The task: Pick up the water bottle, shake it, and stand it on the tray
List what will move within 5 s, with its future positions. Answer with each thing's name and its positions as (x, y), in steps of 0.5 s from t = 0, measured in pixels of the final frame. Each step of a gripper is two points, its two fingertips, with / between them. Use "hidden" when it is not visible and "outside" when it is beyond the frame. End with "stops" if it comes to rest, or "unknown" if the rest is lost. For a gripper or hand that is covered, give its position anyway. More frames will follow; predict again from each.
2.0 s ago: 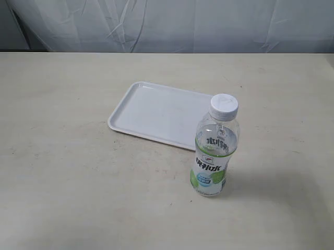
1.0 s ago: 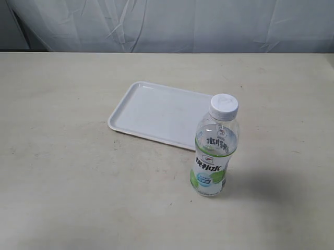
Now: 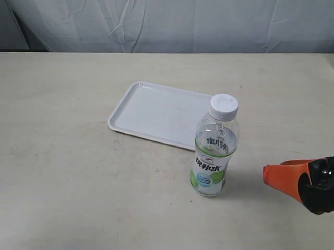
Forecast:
clear water bottle with white cap: (214, 147) (214, 147) (214, 147) (214, 147) (214, 147) (214, 146) (213, 146) (212, 143) (205, 145) (242, 95) (251, 56)
robot's right gripper: (265, 174)/(285, 168) (313, 118)/outside (270, 101)/(296, 95) (228, 169)/(255, 158) (218, 178)/(251, 162) (214, 178)/(247, 161) (198, 174)/(236, 157) (191, 166)/(227, 149) (189, 161)/(216, 149) (222, 105)/(258, 96) (204, 58)/(244, 42)

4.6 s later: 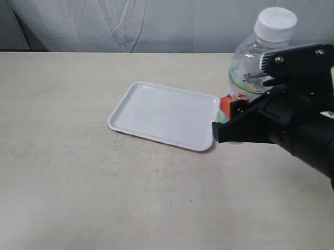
clear water bottle with white cap: (252, 82) (251, 50) (249, 17) (209, 7) (216, 14) (235, 25) (254, 36) (225, 30) (211, 13) (218, 8) (213, 22)
robot's right gripper: (213, 105)/(248, 92) (211, 54)/(252, 44) (217, 17)/(262, 7) (172, 51)/(211, 42) (167, 92)/(203, 85) (174, 69)/(211, 61) (217, 51)/(257, 46) (159, 53)/(199, 41) (172, 99)/(206, 89) (151, 93)/(186, 81) (199, 37)/(236, 28)

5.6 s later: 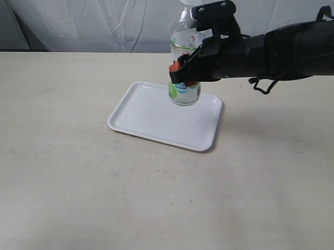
clear water bottle with white cap: (187, 54) (166, 72) (167, 81) (167, 82) (164, 81) (168, 84) stops
robot's right gripper: (171, 71)/(193, 61) (153, 95)/(169, 79) (159, 104)/(174, 89) (160, 108)/(179, 93) (161, 116)/(181, 104) (169, 117)/(190, 104) (195, 128)/(195, 128) (193, 121)/(193, 121) (298, 75)/(298, 75) outside outside

